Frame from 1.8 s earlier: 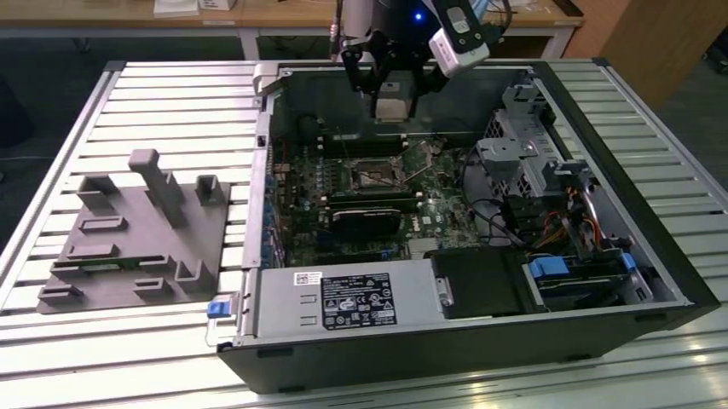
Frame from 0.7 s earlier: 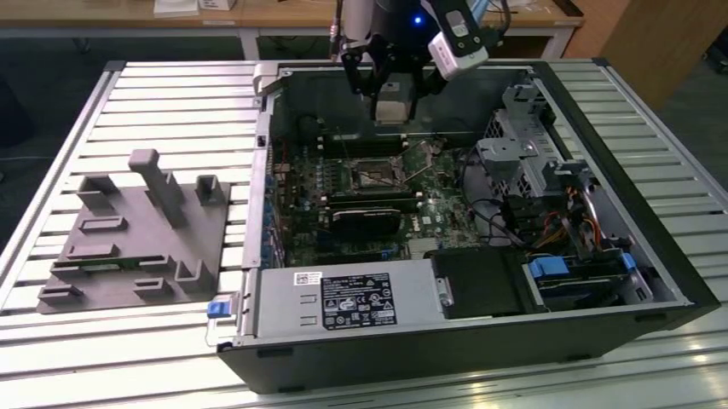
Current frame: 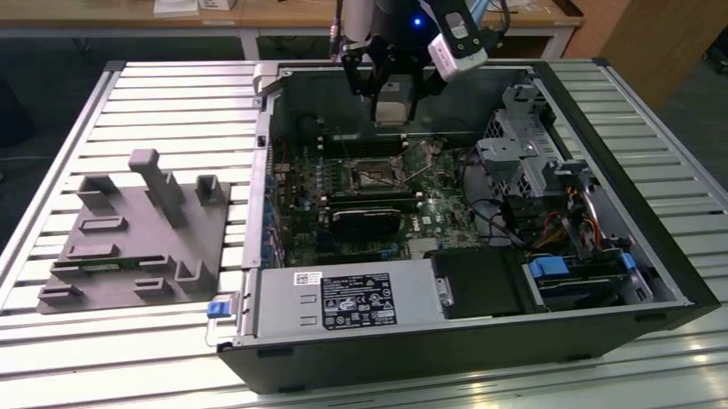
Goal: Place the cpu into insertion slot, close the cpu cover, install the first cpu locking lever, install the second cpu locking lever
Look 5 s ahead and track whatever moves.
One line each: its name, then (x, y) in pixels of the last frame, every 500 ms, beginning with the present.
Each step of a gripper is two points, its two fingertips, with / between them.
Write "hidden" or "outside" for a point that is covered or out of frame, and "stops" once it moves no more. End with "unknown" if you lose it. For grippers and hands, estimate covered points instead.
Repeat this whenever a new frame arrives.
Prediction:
square silver cpu: (390, 112) (390, 115) (390, 118) (389, 122) (389, 127) (388, 132) (387, 136) (386, 140) (386, 143) (386, 147) (385, 150)
gripper: (405, 127)/(374, 127) (405, 128)/(374, 128) (405, 131)/(373, 131) (404, 135)/(373, 136) (402, 138)/(372, 139) (401, 142)/(371, 143) (400, 146)/(371, 147) (400, 150)/(371, 150) (399, 153)/(370, 154) (399, 157)/(370, 158) (398, 160)/(370, 161)

